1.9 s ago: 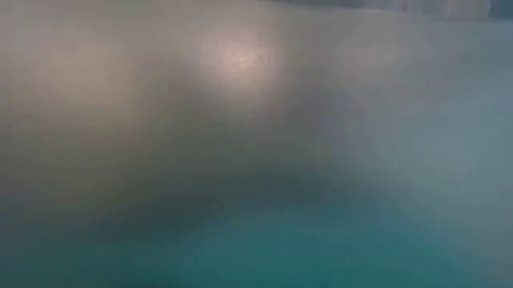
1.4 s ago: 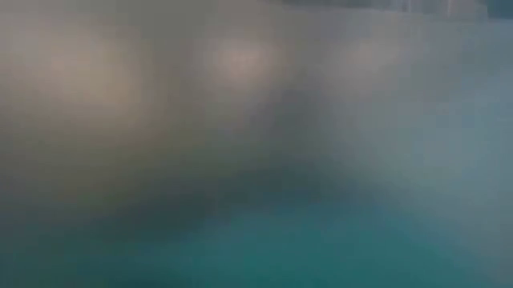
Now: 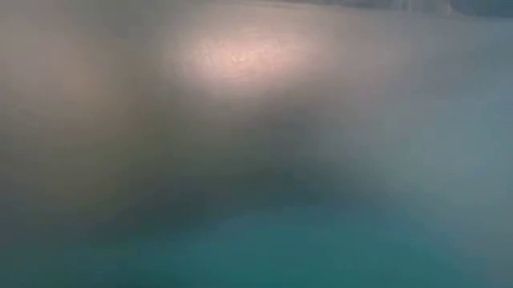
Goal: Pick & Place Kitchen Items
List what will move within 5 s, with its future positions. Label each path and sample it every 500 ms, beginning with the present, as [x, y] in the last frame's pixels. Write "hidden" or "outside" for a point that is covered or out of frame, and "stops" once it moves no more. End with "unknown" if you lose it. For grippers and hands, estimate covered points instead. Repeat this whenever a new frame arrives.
red kitchen item: hidden hidden hidden hidden hidden hidden hidden [304, 20] [299, 62] [284, 98] [294, 138]

